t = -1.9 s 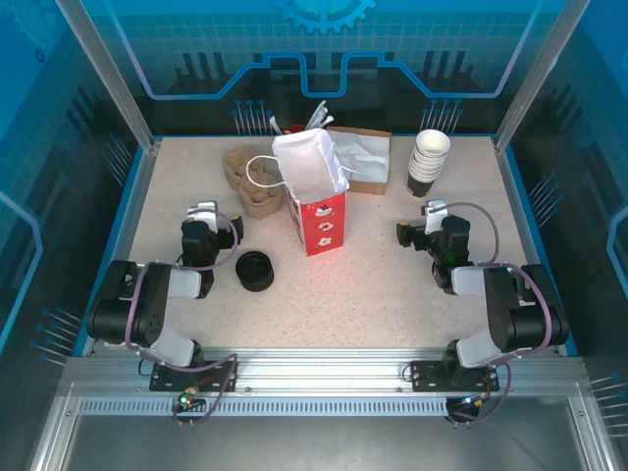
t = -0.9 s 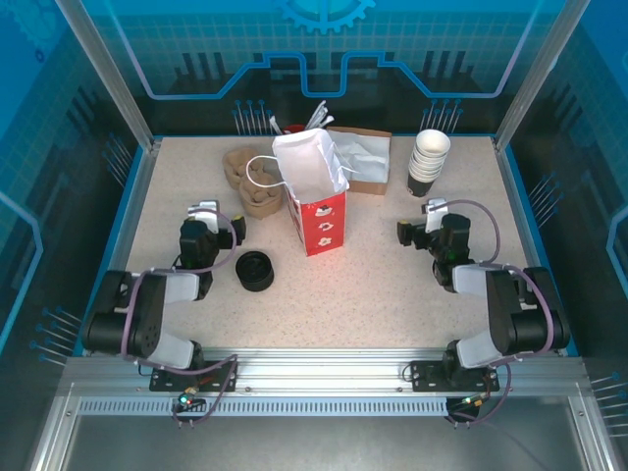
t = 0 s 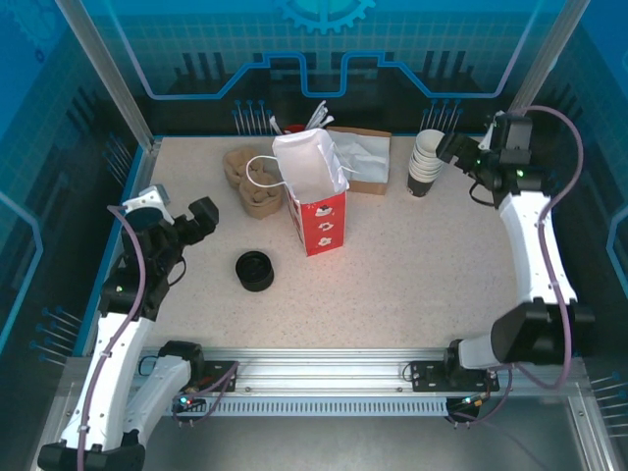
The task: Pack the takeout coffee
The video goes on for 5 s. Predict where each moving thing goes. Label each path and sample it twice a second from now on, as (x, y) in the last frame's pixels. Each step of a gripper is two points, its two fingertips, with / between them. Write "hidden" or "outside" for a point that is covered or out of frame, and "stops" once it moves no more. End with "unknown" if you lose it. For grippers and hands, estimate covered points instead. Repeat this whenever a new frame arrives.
green paper cup: (430, 151) (430, 151) (430, 151) (430, 151) (430, 151) (428, 151) (430, 143) (436, 129) (447, 108) (418, 179) (381, 238)
robot's left gripper: (174, 218)/(206, 202) (191, 231)/(221, 215) (198, 231)/(228, 214) (199, 231)/(229, 215) (199, 231)/(229, 215) (199, 231)/(229, 215) (199, 231)/(229, 215) (198, 231)/(228, 215) (194, 232)/(225, 215) (194, 251)/(225, 235) (206, 273)/(234, 259)
robot's right gripper: (446, 147)/(477, 164) (434, 143)/(456, 154) (434, 138)/(451, 146) (436, 141)/(451, 148) (439, 145)/(450, 149) (443, 146)/(448, 148) (446, 144)/(447, 144) (455, 123)/(455, 124) (473, 102)/(474, 103) (451, 165)/(452, 165) (396, 266)/(396, 266)

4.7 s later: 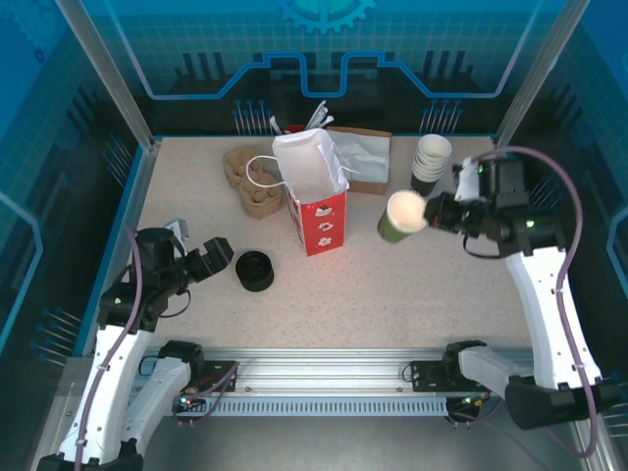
green paper cup: (402, 216) (367, 252) (337, 282) (322, 282) (310, 281) stops
robot's left gripper: (197, 263)/(227, 248) (209, 277)/(237, 263) (211, 276)/(240, 260) (214, 276)/(242, 261) (215, 275)/(243, 260) (215, 276)/(243, 260) (219, 270)/(246, 257) (228, 270)/(246, 262) (232, 269)/(247, 264) (235, 270)/(245, 266) (239, 268)/(244, 265)
robot's right gripper: (426, 211)/(427, 211) (379, 273)/(380, 273) (352, 272)/(353, 272) (334, 270)/(335, 270) (326, 269)/(326, 269) (318, 263)/(330, 261) (340, 249)/(356, 247) (374, 261)/(387, 262) (375, 266)/(388, 266) stops

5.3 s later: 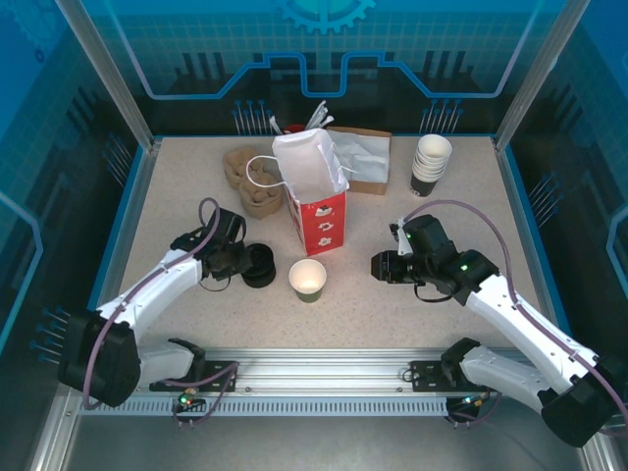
black plastic lid: (256, 260) (263, 249) (291, 260) (319, 264) (330, 264) (333, 265) (346, 263) (361, 272) (366, 278) stops
robot's left gripper: (239, 265)/(243, 263) (243, 252)/(246, 251) (271, 259)/(275, 259) (302, 260)/(305, 261) (312, 260)/(315, 261) (313, 261)/(316, 262) (319, 254)/(340, 262) (331, 265)/(341, 290) (346, 267)/(348, 292) (349, 274)/(349, 294) (351, 278)/(351, 291)
robot's right gripper: (373, 266)/(383, 266) (365, 254)/(377, 254) (340, 255)/(354, 255) (334, 258)/(350, 259) (338, 263)/(353, 263) (345, 263)/(346, 263) (364, 258)/(365, 258) (380, 271)/(381, 271) (378, 278)/(379, 278) stops

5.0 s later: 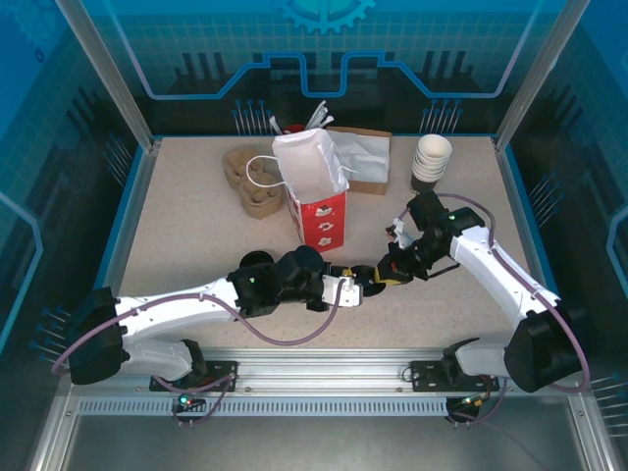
black plastic lid: (367, 281) (368, 283) (369, 281) (361, 270) (349, 262) (332, 258) (314, 260) (306, 266) (304, 271) stops
robot's left gripper: (351, 278)/(351, 291) (353, 281)/(352, 291) (353, 282)/(353, 285) (351, 275)/(351, 277) (336, 267)/(337, 268) (318, 265)/(320, 268) (300, 262)/(302, 262) (293, 268)/(295, 268) (291, 271)/(293, 271) (290, 275)/(294, 274) (289, 276)/(295, 275)
robot's right gripper: (378, 280)/(378, 280) (378, 283)/(379, 283) (378, 277)/(384, 279) (392, 254)/(405, 259) (391, 246)/(402, 250) (376, 247)/(387, 252) (361, 252)/(372, 256) (349, 259)/(360, 263) (340, 263)/(351, 266) (335, 264)/(345, 267) (327, 266)/(339, 270)

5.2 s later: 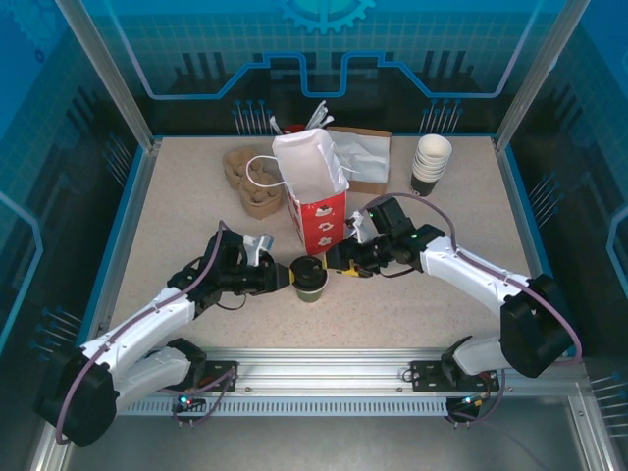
robot's left gripper: (288, 280)/(294, 278) (287, 282)/(294, 280) (277, 277)/(295, 274) (276, 276)/(296, 271) (278, 275)/(297, 271) stops
robot's right gripper: (324, 266)/(337, 271) (321, 269)/(335, 273) (320, 269)/(334, 274) (320, 269)/(334, 274) (319, 274)/(333, 277) (319, 274)/(332, 277) (319, 275)/(332, 278) (320, 277)/(332, 279) stops

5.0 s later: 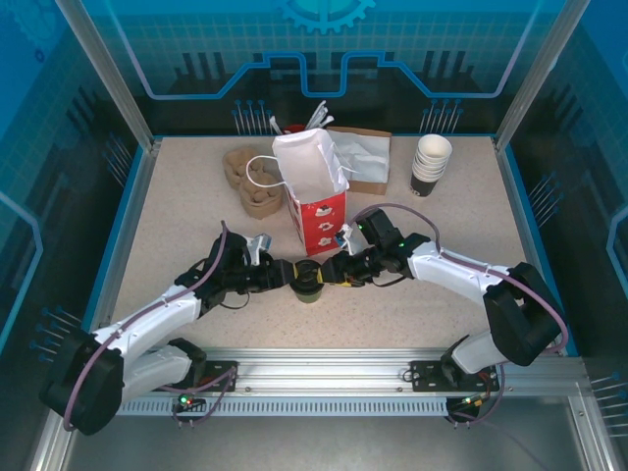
robot's left gripper: (281, 279)/(296, 274) (281, 279)/(296, 274) (282, 278)/(297, 274) (279, 279)/(296, 275) (279, 274)/(296, 270) (267, 247)/(287, 243) (226, 216)/(244, 201) (237, 196)/(249, 182) (241, 197)/(250, 186) (245, 194)/(250, 188) (249, 188)/(250, 187)
robot's right gripper: (320, 280)/(331, 282) (318, 276)/(330, 278) (319, 275)/(329, 278) (316, 273)/(328, 277) (315, 269)/(328, 273) (316, 260)/(331, 263) (351, 227)/(363, 231) (374, 222)/(384, 227) stops

